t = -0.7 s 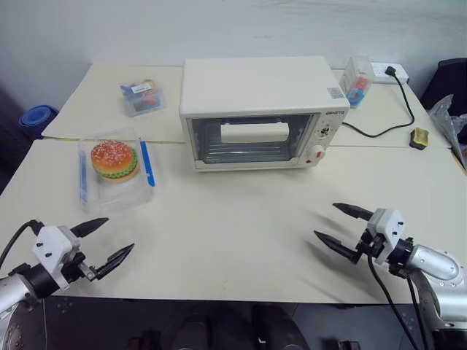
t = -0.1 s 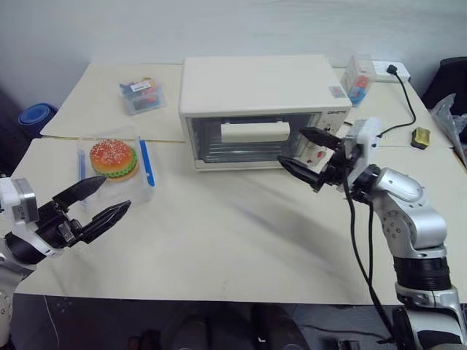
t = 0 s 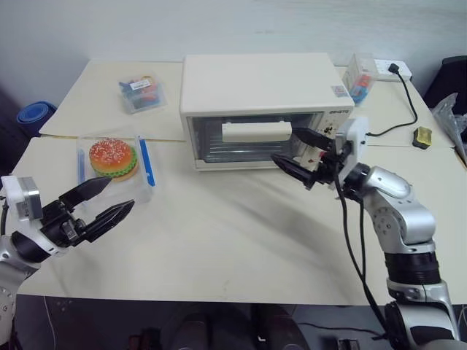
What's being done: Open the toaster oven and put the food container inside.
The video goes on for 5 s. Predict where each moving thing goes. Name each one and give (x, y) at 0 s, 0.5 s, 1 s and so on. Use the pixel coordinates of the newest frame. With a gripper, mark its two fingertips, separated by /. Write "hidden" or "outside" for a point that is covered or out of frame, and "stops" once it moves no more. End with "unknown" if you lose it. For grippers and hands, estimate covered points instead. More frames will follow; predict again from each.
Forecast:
glass toaster oven door with white handle: (252, 139) (254, 152) (255, 165) (255, 174) (253, 194) (254, 195) stops
clear food container with blue clips: (115, 171) (115, 170) (114, 169) (115, 169) (116, 168) (119, 168) (126, 167) (123, 167) (124, 174) (105, 183) (165, 188)
toy hamburger with sesame bun: (114, 160) (112, 159) (111, 158) (114, 158) (115, 158) (118, 158) (125, 156) (121, 157) (126, 161) (119, 169) (181, 185)
left gripper: (112, 177)/(135, 201) (144, 158)/(157, 173) (176, 139)/(180, 145) (207, 165)/(210, 169) (204, 190)/(209, 198) (127, 208)/(148, 217) (72, 218)/(96, 221) (120, 185)/(125, 188) (104, 185)/(108, 189) (57, 185)/(60, 190) (123, 173)/(125, 176)
right gripper: (292, 130)/(271, 155) (289, 147)/(271, 178) (287, 165)/(271, 200) (322, 179)/(301, 209) (352, 190)/(327, 219) (317, 180)/(300, 217) (302, 177)/(289, 219) (299, 173)/(286, 215) (298, 172)/(283, 212) (296, 171)/(280, 210) (312, 180)/(295, 216)

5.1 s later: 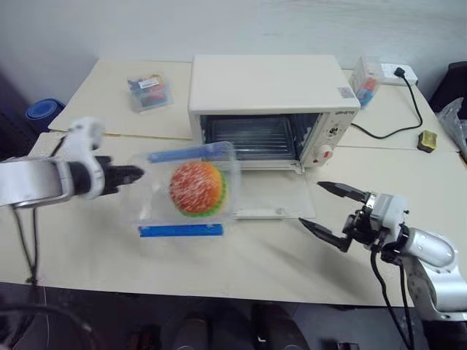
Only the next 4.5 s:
glass toaster oven door with white handle: (257, 195) (261, 194) (255, 193) (255, 193) (255, 193) (255, 193) (255, 192) (253, 192) (251, 190) (252, 156)
clear food container with blue clips: (182, 190) (237, 174) (245, 184) (244, 183) (249, 165) (256, 144) (253, 131) stops
toy hamburger with sesame bun: (198, 189) (247, 171) (256, 184) (255, 184) (262, 166) (270, 147) (264, 125) (260, 124) stops
left gripper: (142, 170)/(144, 174) (197, 157)/(198, 162) (213, 143)/(215, 147) (163, 157)/(166, 160) (194, 169)/(196, 172) (217, 168)/(220, 171) (223, 155)/(225, 157) (177, 188)/(183, 205) (159, 202)/(166, 232) (145, 172)/(161, 199)
right gripper: (317, 182)/(298, 218) (329, 190)/(306, 221) (337, 192)/(311, 217) (305, 224)/(301, 241) (285, 199)/(282, 208) (268, 175)/(266, 178) (267, 149)/(265, 152) (303, 172)/(301, 175) (303, 193)/(302, 196) (295, 155)/(294, 158)

